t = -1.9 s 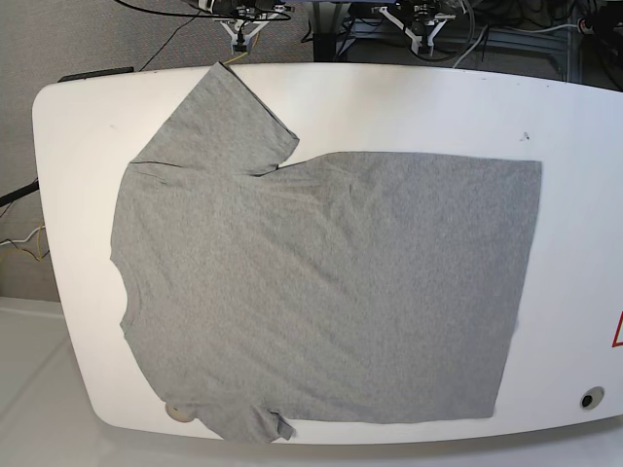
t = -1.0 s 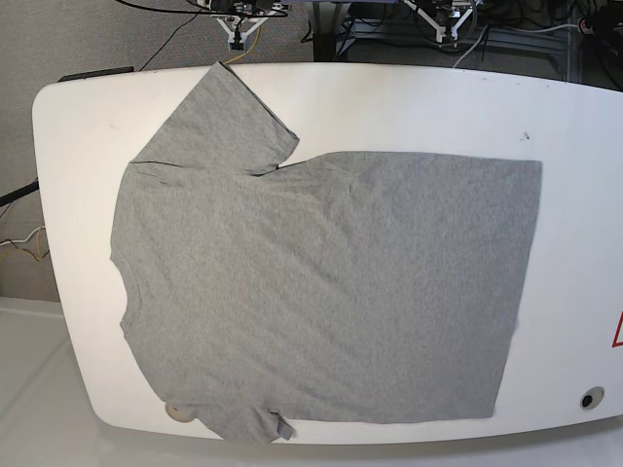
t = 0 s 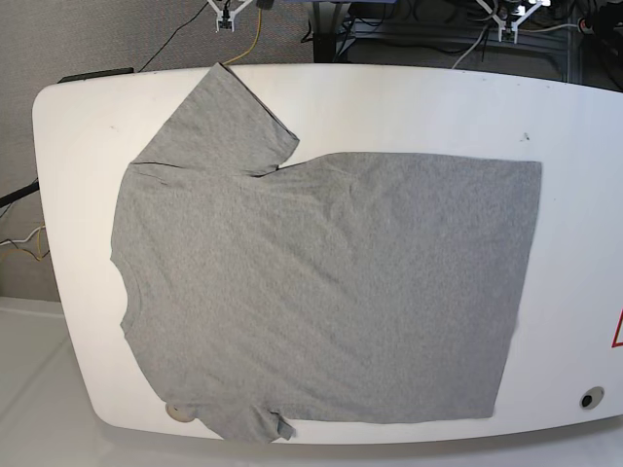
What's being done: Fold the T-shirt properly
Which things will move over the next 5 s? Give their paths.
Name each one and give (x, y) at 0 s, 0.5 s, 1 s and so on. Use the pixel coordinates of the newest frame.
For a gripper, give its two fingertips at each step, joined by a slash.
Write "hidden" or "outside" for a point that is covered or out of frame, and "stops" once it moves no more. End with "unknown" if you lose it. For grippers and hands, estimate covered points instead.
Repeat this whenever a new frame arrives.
robot's left gripper: (501, 16)/(501, 16) (470, 2)/(470, 2) (480, 17)/(480, 17) (513, 25)/(513, 25) (530, 48)/(530, 48) (534, 46)/(534, 46) (536, 68)/(536, 68) (534, 80)/(533, 79) (539, 96)/(538, 96) (540, 122)/(539, 122) (551, 137)/(551, 137)
robot's right gripper: outside outside outside (207, 2)/(207, 2) (210, 14)/(209, 14) outside (160, 12)/(159, 12) (156, 29)/(156, 29) (152, 51)/(151, 52) (143, 70)/(141, 71) (139, 92)/(138, 92)

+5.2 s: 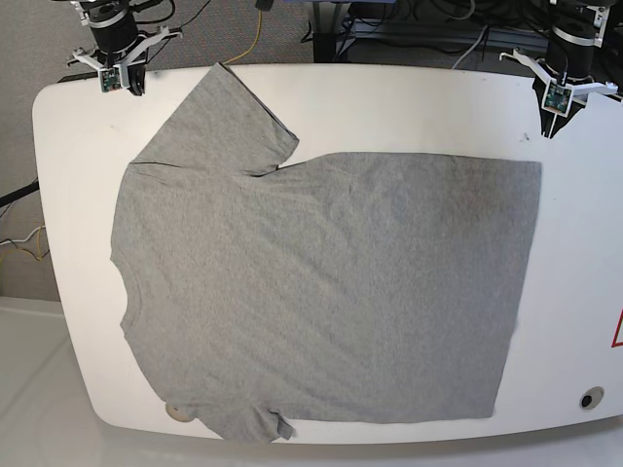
robot's left gripper: (550, 137)/(549, 137) (558, 160)/(534, 152) (536, 176)/(511, 166) (514, 172)/(491, 161) (526, 169)/(503, 159) (529, 179)/(503, 169) (530, 183)/(505, 172) (533, 183)/(507, 172) stops
robot's right gripper: (141, 94)/(140, 95) (144, 96)/(137, 97) (143, 120)/(130, 123) (144, 108)/(115, 113) (140, 104)/(114, 109) (161, 113)/(134, 119) (164, 123)/(136, 128) (167, 119)/(139, 125) (173, 116)/(146, 121) (173, 119)/(146, 124) (192, 109)/(166, 116)

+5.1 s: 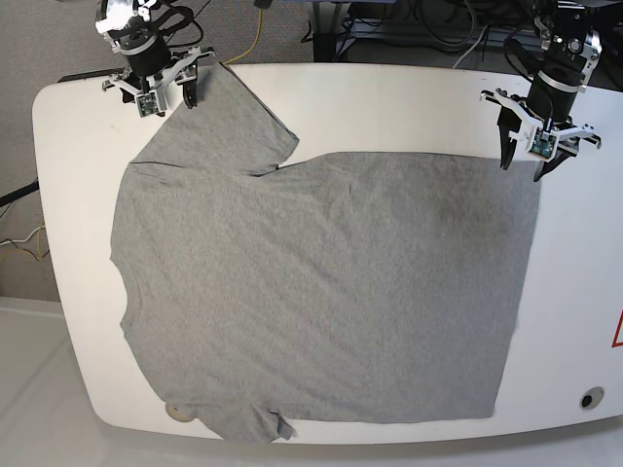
robot's left gripper: (535, 179)/(509, 169) (537, 176)/(510, 166) (532, 169)/(505, 160) (534, 170)/(508, 160) (541, 170)/(515, 161) (544, 170)/(519, 161) (532, 160)/(508, 151) (554, 168)/(532, 163) (553, 162)/(533, 157) (552, 159)/(531, 154) (557, 170)/(536, 167)
robot's right gripper: (194, 107)/(168, 114) (216, 100)/(191, 109) (220, 99)/(196, 109) (208, 106)/(206, 107) (214, 108)/(213, 109) stops

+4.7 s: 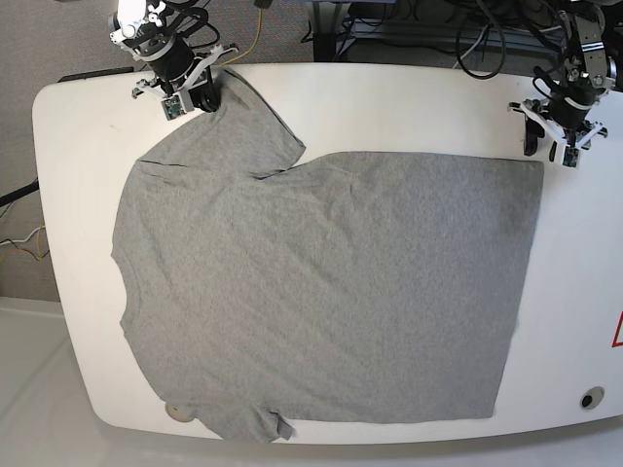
robot's left gripper: (552, 162)/(531, 157) (553, 165)/(534, 162) (549, 168)/(529, 165) (550, 170)/(531, 168) (546, 177)/(527, 175) (539, 183)/(531, 182) (530, 183)/(529, 183) (526, 190)/(525, 190) (528, 184)/(527, 183) (526, 164)/(525, 164) (530, 197)/(529, 197)
robot's right gripper: (215, 109)/(214, 109) (216, 109)/(215, 109) (216, 109)/(215, 110) (216, 108)/(215, 108) (216, 107)/(215, 108) (217, 108)/(216, 108) (217, 110)/(216, 110) (212, 118)/(211, 118) (204, 113)/(203, 114) (195, 87)/(194, 87) (193, 135)/(192, 135)

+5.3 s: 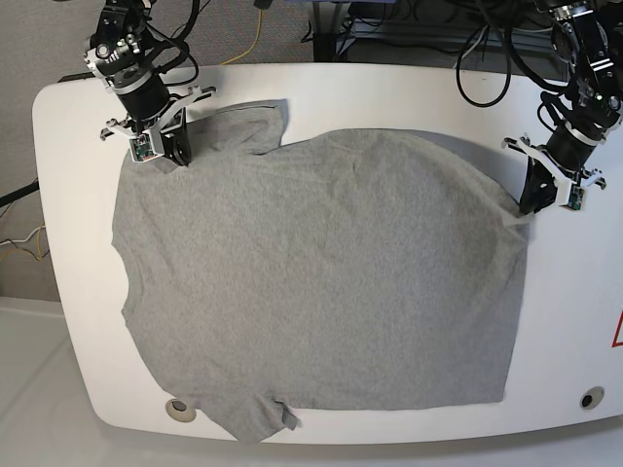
grey T-shirt: (311, 262) (310, 265) (310, 274) (310, 286) (310, 294) (310, 299) (310, 304) stops
robot's left gripper: (528, 213)/(527, 212) (515, 229)/(514, 228) (521, 253)/(519, 253) (531, 264)/(530, 264) (538, 274)/(537, 274) (538, 273)/(537, 273) (543, 275)/(542, 275) (542, 279)/(540, 279) (559, 275)/(527, 275) (561, 272)/(527, 268) (551, 258)/(519, 253)
robot's right gripper: (188, 164)/(187, 164) (189, 196)/(188, 196) (179, 225)/(177, 225) (168, 244)/(167, 244) (165, 257)/(164, 257) (161, 265)/(160, 265) (156, 281)/(155, 282) (160, 285)/(158, 285) (168, 278)/(141, 281) (168, 250)/(139, 255) (130, 232)/(102, 234)

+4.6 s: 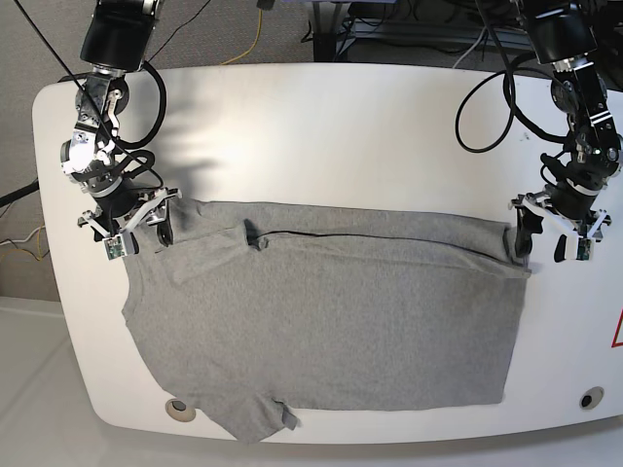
robot's left gripper: (559, 265)/(526, 261) (549, 255)/(517, 251) (541, 229)/(511, 227) (542, 230)/(513, 227) (543, 231)/(513, 229) (544, 237)/(515, 235) (531, 234)/(527, 234) (529, 228)/(529, 228) (536, 226)/(525, 226) (534, 228)/(509, 228) (530, 232)/(508, 233)
robot's right gripper: (167, 246)/(138, 252) (129, 231)/(101, 233) (137, 208)/(111, 209) (143, 204)/(117, 205) (144, 205)/(118, 205) (133, 207)/(131, 207) stops

